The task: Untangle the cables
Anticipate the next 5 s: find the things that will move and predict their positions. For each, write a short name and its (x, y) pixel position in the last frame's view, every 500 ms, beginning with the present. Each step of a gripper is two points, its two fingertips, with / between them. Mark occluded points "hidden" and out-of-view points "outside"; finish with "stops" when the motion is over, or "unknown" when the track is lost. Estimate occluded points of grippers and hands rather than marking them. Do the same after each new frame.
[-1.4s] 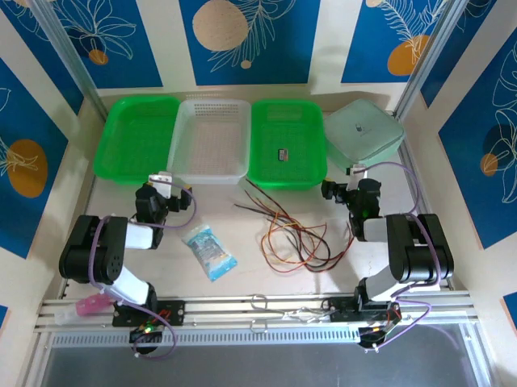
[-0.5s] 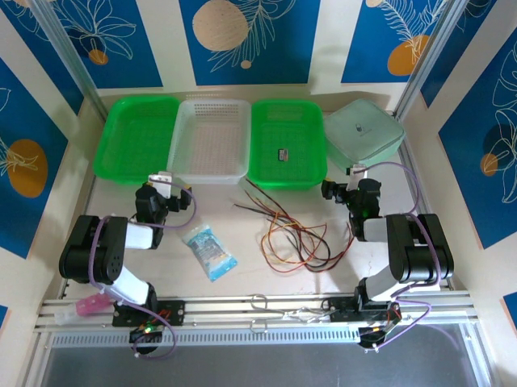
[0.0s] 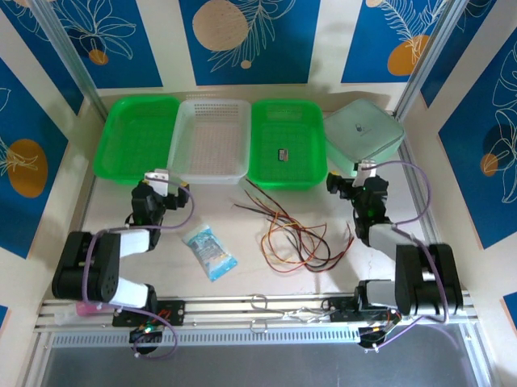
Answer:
yellow cable: (291, 235) (291, 235) (291, 235) (291, 235) (291, 235) (291, 215) (279, 189) (270, 192) stops
red cable: (293, 234) (293, 234) (293, 234) (293, 234) (293, 234) (292, 215) (280, 189) (270, 192) stops
yellow cable: (282, 244) (282, 244) (282, 244) (282, 244) (282, 244) (280, 243) (273, 237) stops
red cable: (284, 248) (284, 248) (284, 248) (284, 248) (284, 248) (283, 246) (277, 239) stops
robot's left gripper: (154, 180)/(182, 183) (163, 162)/(194, 168) (179, 183)/(209, 188) (186, 194)/(213, 196) (185, 201)/(208, 202) (202, 173)/(223, 174) (236, 153)/(249, 155) (253, 146)/(257, 146) (252, 151)/(257, 149) stops
robot's right gripper: (335, 173)/(362, 174) (324, 174)/(351, 182) (280, 235)/(295, 228) (269, 251)/(278, 246) (275, 247)/(276, 247) (280, 211)/(280, 211) (270, 178)/(270, 178) (258, 180)/(258, 180) stops

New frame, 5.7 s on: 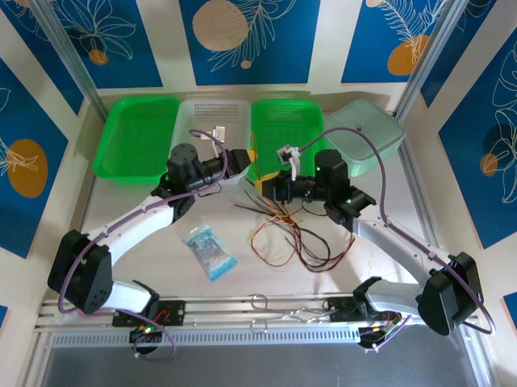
yellow cable: (269, 192) (266, 189) (268, 187) (267, 191) (266, 196) (265, 200) (264, 202) (267, 194) (266, 165) (261, 136) (265, 106)
red cable: (270, 192) (267, 196) (267, 196) (267, 198) (266, 200) (266, 202) (264, 202) (270, 194) (271, 163) (276, 126) (289, 93)
yellow cable: (271, 236) (271, 236) (271, 236) (271, 236) (271, 236) (271, 236) (271, 236) (271, 236) (260, 234) stops
red cable: (275, 238) (275, 238) (275, 238) (275, 238) (275, 238) (275, 238) (275, 238) (275, 238) (267, 234) stops
robot's left gripper: (256, 155)/(256, 155) (256, 155)/(256, 155) (267, 154)/(267, 154) (267, 161)/(267, 161) (263, 174)/(263, 175) (260, 181)/(260, 181) (259, 183)/(259, 183) (254, 174)/(254, 174) (255, 120)/(255, 120) (254, 69)/(254, 69) (241, 46)/(241, 46)
robot's right gripper: (256, 183)/(259, 181) (264, 168)/(272, 166) (263, 163)/(269, 169) (267, 166)/(272, 175) (252, 170)/(255, 178) (235, 178)/(238, 185) (226, 190)/(227, 192) (246, 172)/(246, 173) (276, 124)/(277, 125) (295, 96)/(296, 96) (318, 57)/(318, 57)

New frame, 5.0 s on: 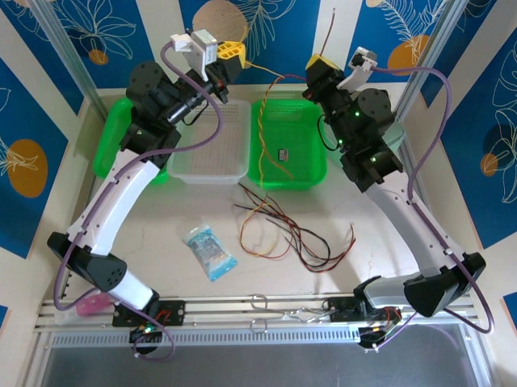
yellow cable: (265, 106) (257, 79) (237, 83) (213, 93) (189, 104) (168, 119) (155, 101) (158, 72) (172, 105) (208, 143) (219, 147)
red cable: (289, 94) (316, 69) (338, 71) (350, 82) (361, 96) (388, 112) (443, 118) (403, 121) (404, 113) (385, 114) (372, 98)
robot's left gripper: (241, 46)/(242, 46) (218, 57)/(218, 57) (172, 71)/(173, 71) (151, 77)/(151, 77) (133, 84)/(133, 84) (118, 88)/(118, 88) (128, 79)/(129, 79) (137, 35)/(138, 35) (176, 69)/(176, 69) (213, 157)/(214, 158) (201, 130)/(224, 135)
robot's right gripper: (317, 57)/(317, 57) (366, 37)/(366, 38) (387, 46)/(387, 47) (421, 57)/(422, 57) (448, 72)/(448, 72) (478, 83)/(478, 83) (471, 87)/(471, 87) (457, 80)/(457, 81) (433, 66)/(433, 66) (420, 63)/(421, 63) (405, 44)/(406, 44)

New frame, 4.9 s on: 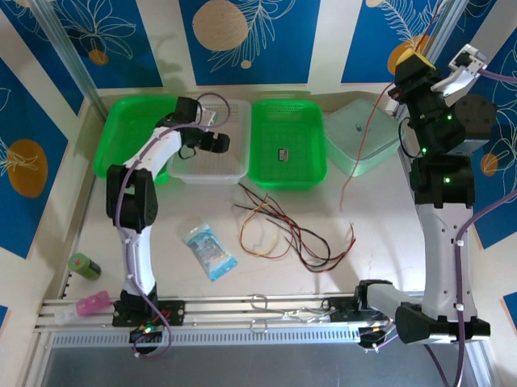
red cable: (379, 104) (344, 75) (307, 83) (282, 151) (282, 156) stops
robot's left gripper: (204, 141)/(225, 146) (191, 114)/(217, 123) (189, 150)/(213, 158) (187, 161)/(212, 168) (184, 167)/(208, 173) (194, 177)/(218, 185) (207, 196)/(231, 205) (214, 204)/(233, 208) (234, 215)/(245, 218) (246, 212)/(252, 214) (248, 213)/(252, 214)
robot's right gripper: (410, 52)/(410, 52) (371, 6)/(371, 7) (318, 20)/(318, 20) (283, 142)/(283, 142) (284, 156)/(289, 156) (287, 137)/(306, 139) (292, 161)/(310, 163) (275, 203)/(287, 210) (288, 188)/(299, 197) (292, 192)/(303, 200) (293, 192)/(304, 200)

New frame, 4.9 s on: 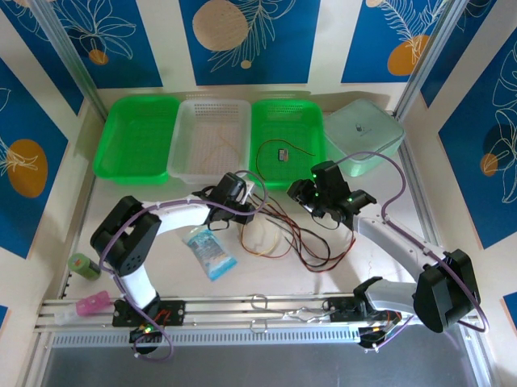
yellow cable: (260, 231) (263, 229) (256, 213) (260, 190) (262, 179) (263, 177) (263, 177) (261, 174) (263, 171) stops
red cable: (267, 230) (271, 226) (267, 215) (267, 199) (267, 190) (267, 187) (267, 187) (266, 185) stops
robot's left gripper: (247, 212)/(252, 214) (250, 214)/(250, 214) (246, 195)/(246, 195) (248, 171)/(248, 171) (249, 159)/(249, 159) stops
robot's right gripper: (293, 192)/(304, 200) (296, 190)/(306, 198) (294, 181)/(305, 189) (276, 160)/(285, 160) (263, 154)/(267, 155) (262, 135)/(268, 137) (263, 135)/(268, 136) (268, 132)/(268, 132) (265, 142)/(271, 145) (261, 143)/(267, 146) (252, 141)/(257, 144)

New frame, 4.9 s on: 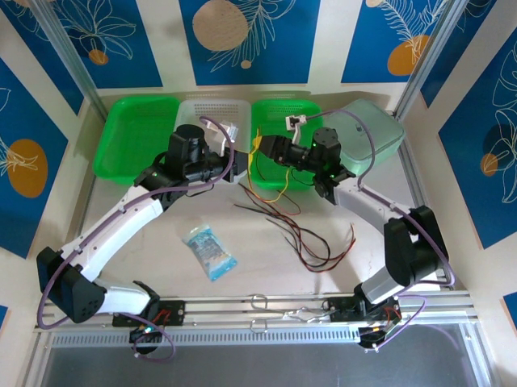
yellow cable: (264, 171) (263, 171) (259, 166) (270, 167) (289, 171) (285, 169) (281, 172) (271, 166) (268, 150) (262, 137) (251, 143)
red cable: (269, 183) (267, 184) (267, 175) (278, 173) (295, 177) (294, 176) (290, 180) (285, 177) (289, 163) (293, 152) (290, 151)
robot's left gripper: (250, 157)/(250, 157) (250, 157)/(250, 157) (245, 153)/(245, 153) (237, 156)/(237, 156) (228, 154)/(228, 154) (252, 147)/(263, 150) (269, 153)/(278, 153) (276, 147)/(276, 147) (268, 131)/(268, 131) (232, 127)/(232, 127) (215, 135)/(215, 135)
robot's right gripper: (254, 141)/(259, 145) (247, 142)/(247, 142) (260, 137)/(260, 137) (287, 136)/(287, 136) (305, 132)/(305, 132) (292, 133)/(292, 133) (288, 135)/(288, 135) (292, 134)/(292, 134) (303, 132)/(304, 132) (318, 136)/(318, 137) (304, 142)/(304, 142)

